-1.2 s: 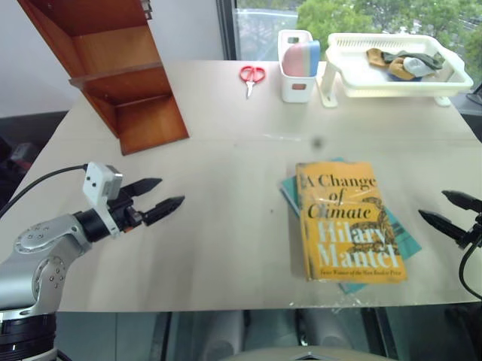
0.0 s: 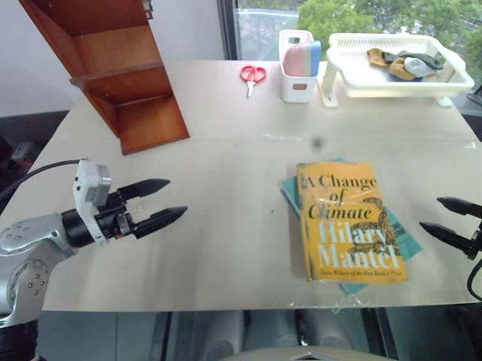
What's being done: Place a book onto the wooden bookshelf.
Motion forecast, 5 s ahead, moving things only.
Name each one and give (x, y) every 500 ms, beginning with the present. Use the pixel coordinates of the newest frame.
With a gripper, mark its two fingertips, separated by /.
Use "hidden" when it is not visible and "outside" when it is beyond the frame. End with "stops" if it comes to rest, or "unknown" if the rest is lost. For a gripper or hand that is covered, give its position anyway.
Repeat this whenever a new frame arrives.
orange paperback book: (349, 220) (340, 221) (302, 222) (284, 223) (289, 223) (292, 223) (287, 215) (275, 149) (228, 45) (154, 7) (148, 30)
teal book: (350, 222) (344, 222) (316, 221) (297, 218) (302, 218) (304, 218) (304, 218) (304, 219) (302, 219) stops
left gripper: (170, 181)/(188, 208) (172, 182)/(171, 230) (178, 180)/(178, 229) (188, 199)/(193, 240) (226, 233)/(236, 245) (256, 242)/(261, 237) (257, 237)/(260, 234) (239, 176)/(243, 175) (199, 62)/(208, 65) (142, 5)/(153, 11) (127, 26)/(135, 43)
right gripper: (437, 199)/(419, 223) (404, 202)/(392, 229) (348, 194)/(342, 222) (339, 177)/(331, 206) (376, 174)/(369, 211) (388, 186)/(392, 234) (406, 189)/(418, 242) (415, 156)/(427, 202) (422, 104)/(437, 136) (418, 83)/(437, 107) (415, 84)/(431, 110)

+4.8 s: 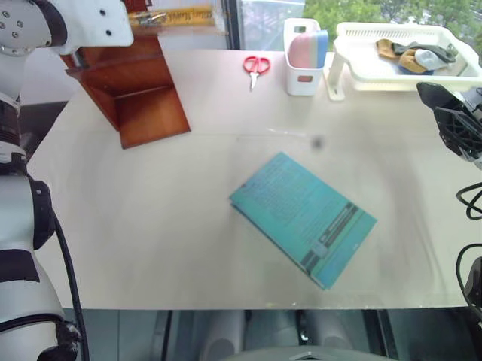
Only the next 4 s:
orange paperback book: (154, 22) (139, 43) (130, 47) (139, 47) (139, 47) (140, 46) (134, 48) (127, 47) (127, 44)
left gripper: (133, 18)/(140, 36) (119, 37)/(126, 54) (98, 36)/(108, 65) (113, 23)/(130, 55) (241, 78)/(275, 80) (220, 42)/(263, 47) (202, 35)/(248, 40) (190, 53)/(236, 58) (183, 78)/(225, 82)
right gripper: (418, 83)/(435, 109) (411, 84)/(425, 112) (411, 89)/(423, 117) (416, 91)/(429, 117) (426, 91)/(437, 119) (435, 90)/(443, 120) (439, 91)/(446, 121) (437, 90)/(443, 120) (436, 90)/(441, 120)

